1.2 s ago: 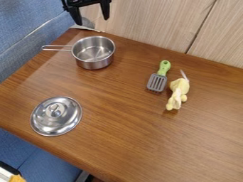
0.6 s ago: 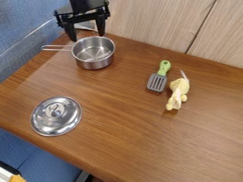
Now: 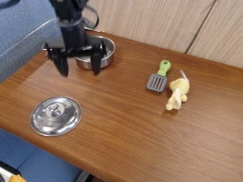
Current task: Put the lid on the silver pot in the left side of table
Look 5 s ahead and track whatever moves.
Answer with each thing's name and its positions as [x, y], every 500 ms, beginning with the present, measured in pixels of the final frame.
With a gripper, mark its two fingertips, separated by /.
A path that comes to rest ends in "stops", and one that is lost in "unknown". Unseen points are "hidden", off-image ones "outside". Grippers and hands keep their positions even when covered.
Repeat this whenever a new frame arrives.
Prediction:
silver pot lid: [56, 116] [56, 116] [56, 116] [56, 115] [57, 113] [61, 106] [66, 95] [71, 84] [81, 57] [88, 47] [93, 46]
black robot gripper: [66, 76]/[96, 75] [51, 106]/[84, 108] [45, 108]/[78, 109] [45, 111]/[74, 111] [49, 109]/[71, 110] [54, 100]/[71, 100] [58, 88]/[73, 89] [63, 77]/[76, 78] [73, 51]/[85, 51] [81, 42]/[92, 41] [86, 42]/[97, 41]

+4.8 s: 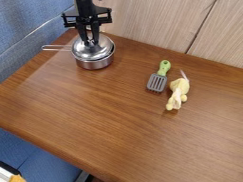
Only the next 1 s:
black robot gripper: [85, 42]/[96, 41] [87, 41]/[97, 40] [87, 42]/[106, 41]

